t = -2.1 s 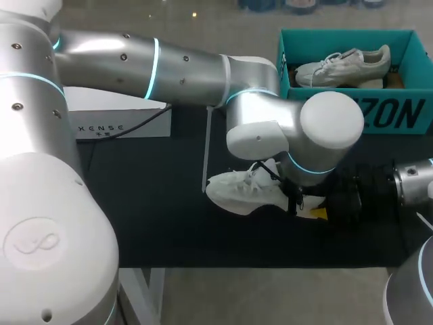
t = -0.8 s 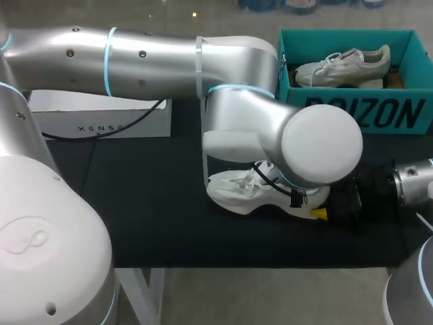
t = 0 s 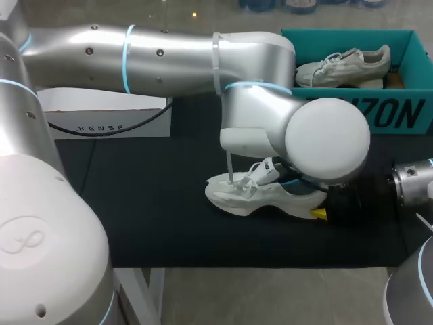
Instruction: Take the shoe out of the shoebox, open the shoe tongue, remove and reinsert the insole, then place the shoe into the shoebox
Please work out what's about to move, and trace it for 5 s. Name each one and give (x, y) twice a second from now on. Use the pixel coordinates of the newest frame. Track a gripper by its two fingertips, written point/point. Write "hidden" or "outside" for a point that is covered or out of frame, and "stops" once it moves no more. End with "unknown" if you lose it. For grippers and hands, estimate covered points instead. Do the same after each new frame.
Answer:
black and blue insole: (309, 166) (350, 124) (337, 88) (326, 80) (330, 48) (311, 28) (278, 28) (246, 28) stops
robot's left gripper: (334, 168)/(334, 168) (375, 119)/(375, 119) (340, 71)/(340, 72) (323, 70)/(323, 71) (320, 21)/(320, 22) outside outside outside stops
robot's right gripper: (311, 213)/(308, 189) (311, 213)/(308, 189) (311, 213)/(308, 189) (311, 213)/(308, 189) (311, 213)/(308, 189) (311, 213)/(308, 189) (311, 213)/(308, 189) (311, 213)/(308, 189) (318, 212)/(316, 185) (347, 207)/(344, 178) (350, 193)/(345, 162)

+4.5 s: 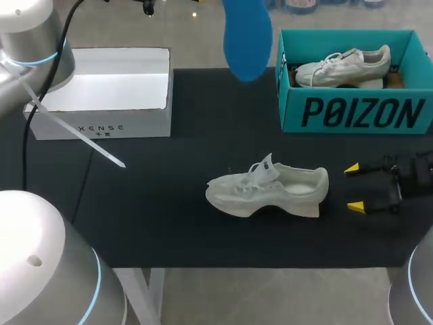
black and blue insole: (246, 28) (246, 28) (246, 29) (246, 29) (241, 21) (235, 14) stops
robot's right gripper: (347, 207)/(344, 178) (350, 193)/(345, 162) (349, 182)/(343, 151) (346, 178)/(340, 147) (346, 178)/(339, 147) (345, 178)/(339, 147) (323, 174)/(319, 143) (304, 182)/(300, 151) (299, 184)/(294, 155) (300, 185)/(297, 162) (301, 179)/(301, 176)

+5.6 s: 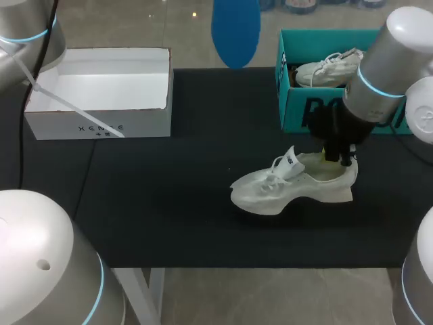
white sneaker: (294, 181) (312, 177) (330, 173) (344, 166) (344, 162) (326, 172) (313, 178) (309, 180) (306, 182) (304, 184) (303, 185)
robot's right gripper: (325, 163)/(324, 161) (333, 160)/(333, 158) (357, 159)/(357, 158) (380, 172)/(381, 171) (380, 173)/(381, 173) (356, 198)/(358, 198) (341, 202)/(343, 202) (331, 207)/(332, 207) (317, 198)/(337, 200) (342, 155)/(378, 156) (353, 150)/(391, 150)

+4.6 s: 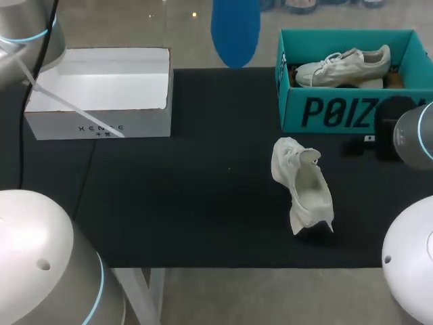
robot's right gripper: (344, 152)/(381, 152) (355, 147)/(392, 150) (376, 122)/(407, 138) (383, 114)/(403, 141) (373, 99)/(382, 136) (364, 98)/(359, 133) (352, 88)/(347, 122) (322, 84)/(320, 119) (316, 80)/(314, 114) stops

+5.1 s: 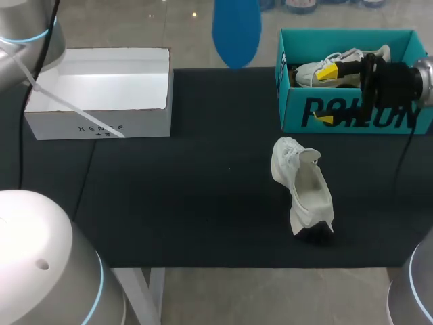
black and blue insole: (237, 15) (234, 60) (236, 85) (242, 97) (248, 109) (264, 126) (284, 127) (299, 122) (308, 117) (309, 116) (308, 121)
robot's left gripper: outside (210, 50)/(210, 51) (214, 92)/(214, 93) (216, 97)/(216, 98) (216, 98)/(216, 99) (249, 129)/(249, 129) (266, 132)/(266, 132) (287, 123)/(286, 123) (295, 122)/(295, 122) (295, 123)/(295, 123) (287, 118)/(272, 137)
robot's right gripper: (316, 79)/(314, 114) (316, 79)/(314, 114) (317, 79)/(315, 114) (317, 79)/(314, 114) (317, 79)/(314, 114) (316, 79)/(314, 114) (316, 79)/(314, 114) (316, 79)/(314, 114) (316, 87)/(315, 106) (315, 96)/(315, 98) (315, 96)/(315, 98)

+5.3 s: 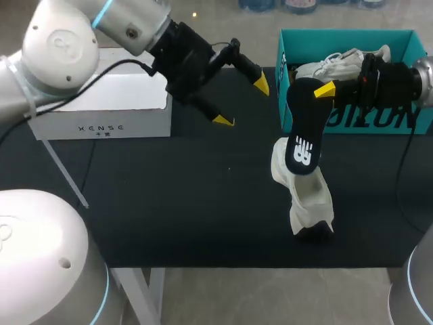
black and blue insole: (307, 124) (307, 124) (307, 125) (307, 125) (308, 128) (312, 132) stops
robot's left gripper: (266, 95)/(235, 123) (251, 82)/(210, 98) (257, 70)/(213, 81) (284, 44)/(239, 52) (289, 45)/(244, 48) (290, 45)/(244, 48) (292, 43)/(245, 47) (251, 74)/(209, 83) (232, 73)/(202, 94) (220, 76)/(208, 105) (217, 76)/(220, 106)
robot's right gripper: (315, 96)/(315, 98) (315, 96)/(315, 98) (315, 96)/(315, 98) (315, 96)/(315, 98) (315, 98)/(315, 100) (320, 103)/(320, 105) stops

